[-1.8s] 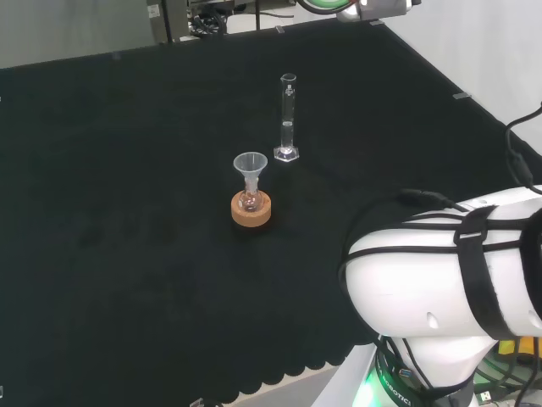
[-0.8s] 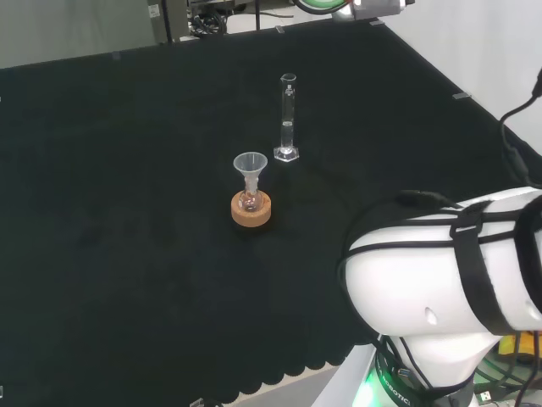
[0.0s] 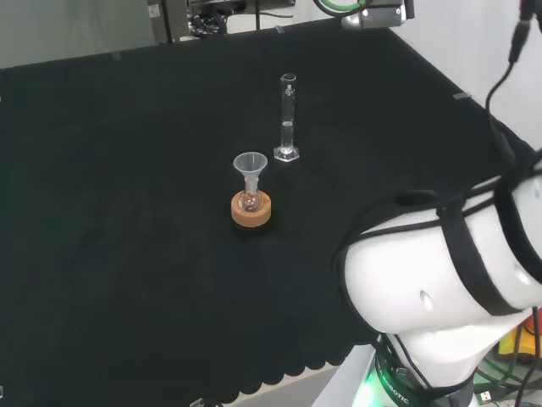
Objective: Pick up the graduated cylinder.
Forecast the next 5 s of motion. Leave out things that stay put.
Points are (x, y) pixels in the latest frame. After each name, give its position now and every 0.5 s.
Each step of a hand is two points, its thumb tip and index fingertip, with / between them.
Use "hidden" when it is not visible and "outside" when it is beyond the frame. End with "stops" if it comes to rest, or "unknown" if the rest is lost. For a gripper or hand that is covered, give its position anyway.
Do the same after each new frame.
black and white robot hand: outside (290, 26)/(308, 2) (297, 24)/(314, 1) (292, 30)/(307, 2) (294, 49)/(308, 18) (303, 71)/(315, 40) (305, 86)/(311, 54) (302, 97)/(303, 64) (299, 107)/(296, 74) (294, 115)/(290, 83) (289, 120)/(286, 89)

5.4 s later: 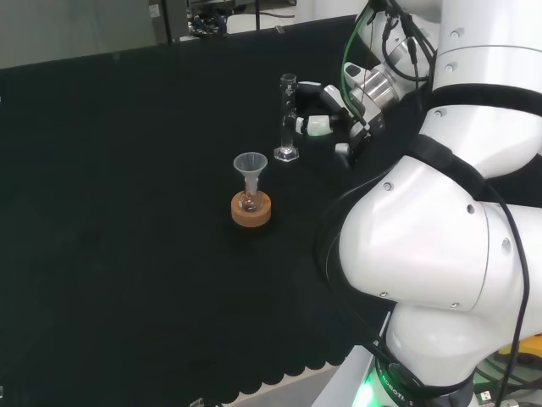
glass graduated cylinder: (287, 119) (287, 119) (287, 119) (287, 119) (289, 118) (291, 118) (292, 115) (293, 109) (300, 101) (311, 105) (321, 120)
black and white robot hand: (286, 121)/(284, 91) (285, 124)/(281, 95) (284, 127)/(278, 98) (282, 126)/(277, 100) (283, 124)/(279, 102) (283, 122)/(282, 104) (282, 119)/(281, 103) (281, 112)/(280, 98) (288, 105)/(286, 90) (298, 110)/(296, 94) (308, 127)/(304, 111)

